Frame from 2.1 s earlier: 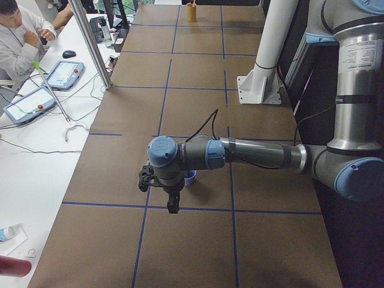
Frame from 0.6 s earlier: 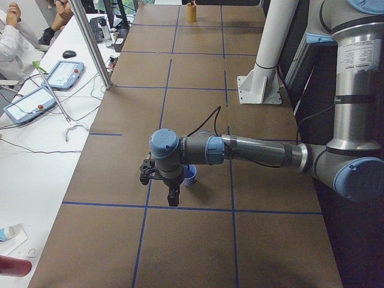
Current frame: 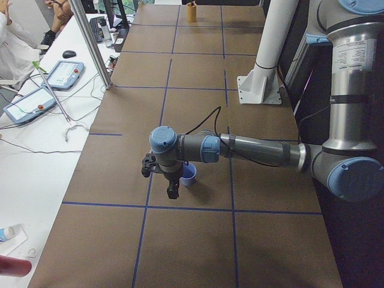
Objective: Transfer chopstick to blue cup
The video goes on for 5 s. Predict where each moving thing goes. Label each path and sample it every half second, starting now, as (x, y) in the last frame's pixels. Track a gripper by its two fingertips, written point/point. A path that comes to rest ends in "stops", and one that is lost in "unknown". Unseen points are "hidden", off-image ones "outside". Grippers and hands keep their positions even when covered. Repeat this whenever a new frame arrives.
blue cup: (188, 175) (188, 175) (188, 175) (188, 168) (189, 131) (189, 94) (189, 80) stops
robot's left gripper: (177, 196)/(181, 176) (181, 192)/(185, 174) (186, 191)/(190, 174) (186, 177)/(187, 172) (181, 125)/(181, 124) (193, 89)/(192, 88) (191, 81)/(191, 80) (192, 83)/(192, 83) (193, 83)/(193, 82) (195, 82)/(193, 78) (190, 77)/(188, 67)

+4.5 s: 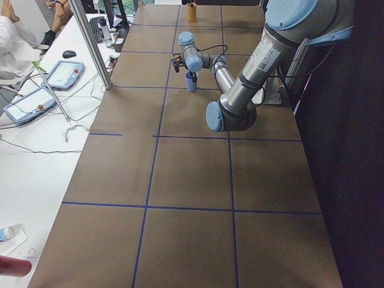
robot's left gripper: (194, 81)/(193, 77) (190, 77)/(188, 67) (190, 80)/(187, 68) (191, 80)/(187, 69) (191, 80)/(187, 69) (190, 81)/(187, 69) (190, 83)/(187, 71) (191, 83)/(188, 71) (191, 84)/(188, 72) (191, 85)/(187, 73) (186, 90)/(183, 77)
robot's right gripper: (192, 6)/(190, 2) (192, 6)/(190, 2) (193, 5)/outside (198, 2)/outside (200, 1)/outside (199, 1)/outside outside outside outside outside outside

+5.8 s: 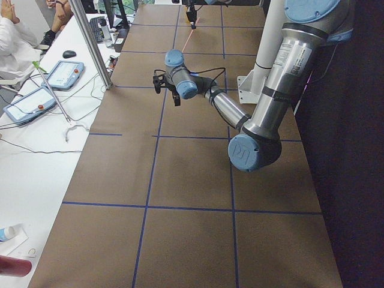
pink chopstick: (188, 39) (192, 47) (195, 55) (194, 61) (193, 68) (199, 73) stops
robot's left gripper: (177, 105)/(174, 91) (176, 108)/(173, 94) (176, 108)/(173, 94) (177, 108)/(174, 94) (177, 108)/(174, 94) (177, 108)/(174, 94) (177, 117)/(175, 103) (168, 140)/(169, 125) (151, 170)/(157, 153) (144, 200)/(153, 180) (152, 203)/(158, 182)
robot's right gripper: (193, 28)/(194, 27) (196, 42)/(196, 42) (196, 48)/(197, 48) (194, 59)/(195, 58) (193, 63)/(194, 63) (191, 64)/(195, 62) (180, 51)/(188, 48) (179, 36)/(183, 33) (182, 18)/(183, 12) (189, 4)/outside (190, 2)/outside

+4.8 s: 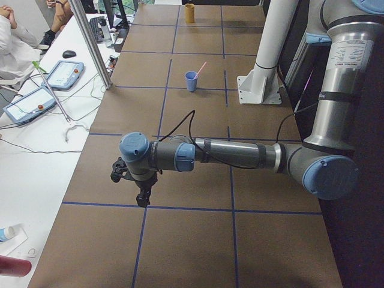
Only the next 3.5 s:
robot's left gripper: (148, 203)/(155, 182) (160, 208)/(165, 186) (181, 210)/(184, 189) (174, 205)/(179, 184) (169, 204)/(174, 183) (170, 203)/(174, 181) (169, 208)/(175, 186) (167, 207)/(173, 186)

